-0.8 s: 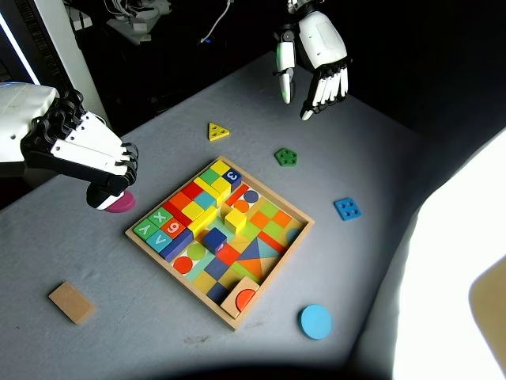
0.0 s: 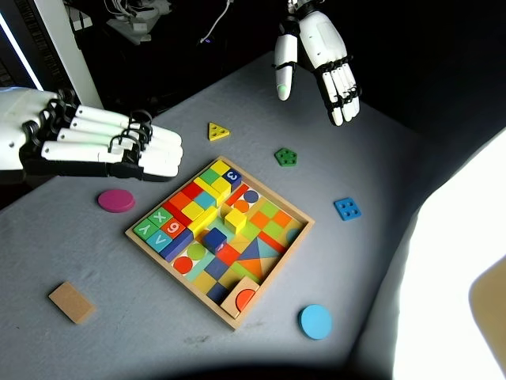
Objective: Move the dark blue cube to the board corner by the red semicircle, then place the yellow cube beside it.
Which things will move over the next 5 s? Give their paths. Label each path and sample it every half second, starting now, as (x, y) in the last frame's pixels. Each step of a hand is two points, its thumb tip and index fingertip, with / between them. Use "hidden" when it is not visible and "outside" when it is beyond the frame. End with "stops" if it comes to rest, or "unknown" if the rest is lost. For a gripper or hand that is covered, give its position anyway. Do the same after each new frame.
dark blue cube: (214, 241) (214, 241) (214, 241) hidden hidden hidden hidden (217, 288) (218, 292) stops
left robot hand: (161, 176)/(180, 141) (166, 164)/(203, 198) (182, 161)/(224, 225) (205, 168)/(241, 225) (204, 176)/(238, 231) (199, 185)/(229, 238) (199, 209)/(223, 266) (200, 230)/(221, 288) (208, 223)/(231, 280) (221, 190)/(255, 251) (228, 163)/(266, 220)

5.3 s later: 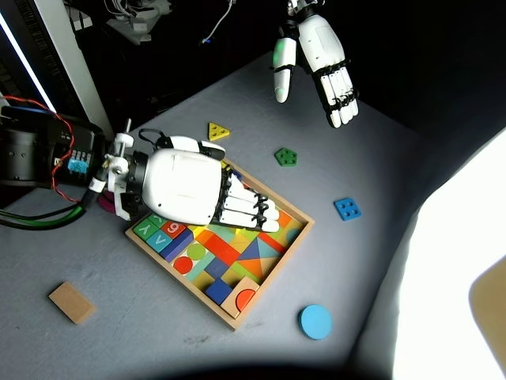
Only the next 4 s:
yellow cube: (235, 221) hidden hidden hidden hidden hidden (232, 277) stops
left robot hand: (225, 153)/(259, 199) (225, 165)/(255, 211) (222, 180)/(250, 228) (220, 196)/(246, 245) (220, 209)/(246, 262) (219, 221)/(245, 276) (220, 228)/(247, 288) (174, 205)/(194, 275) (128, 181)/(142, 261)
right robot hand: (281, 102)/(335, 127) (281, 102)/(335, 127) (281, 102)/(335, 127) (280, 101)/(335, 127) (281, 102)/(335, 127) (279, 101)/(335, 127) (281, 102)/(336, 127) (281, 103)/(323, 127) (282, 103)/(310, 126)

